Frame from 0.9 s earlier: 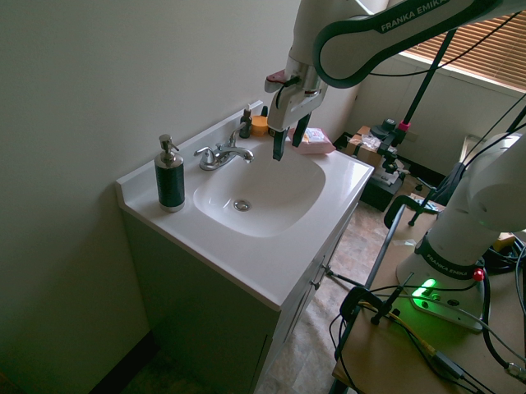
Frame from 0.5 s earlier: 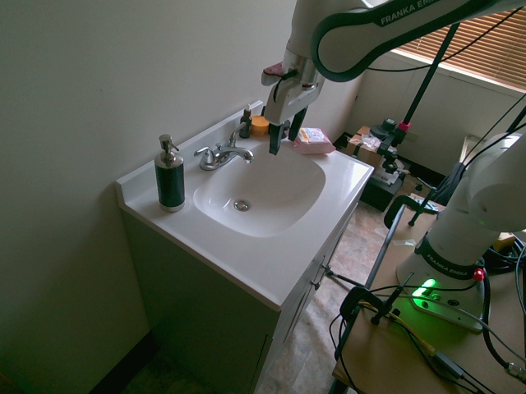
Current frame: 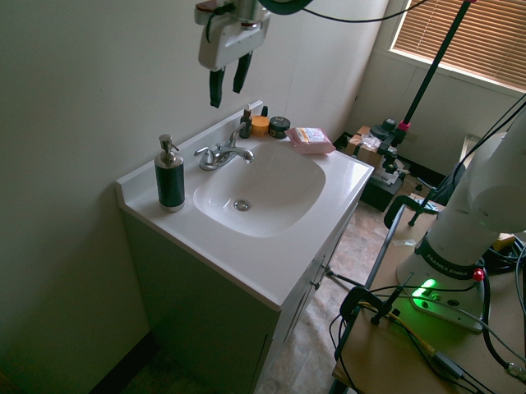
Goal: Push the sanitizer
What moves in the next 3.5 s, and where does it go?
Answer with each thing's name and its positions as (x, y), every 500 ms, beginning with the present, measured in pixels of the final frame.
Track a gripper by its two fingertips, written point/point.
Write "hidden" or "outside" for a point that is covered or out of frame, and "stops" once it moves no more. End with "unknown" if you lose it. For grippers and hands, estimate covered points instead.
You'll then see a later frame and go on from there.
robot gripper: (215, 107)/(236, 92) (185, 103)/(202, 91) (176, 117)/(185, 111) (171, 126)/(175, 125) (168, 134)/(173, 133) (167, 140)/(171, 137) (170, 143)/(174, 140) (170, 130)/(174, 129)

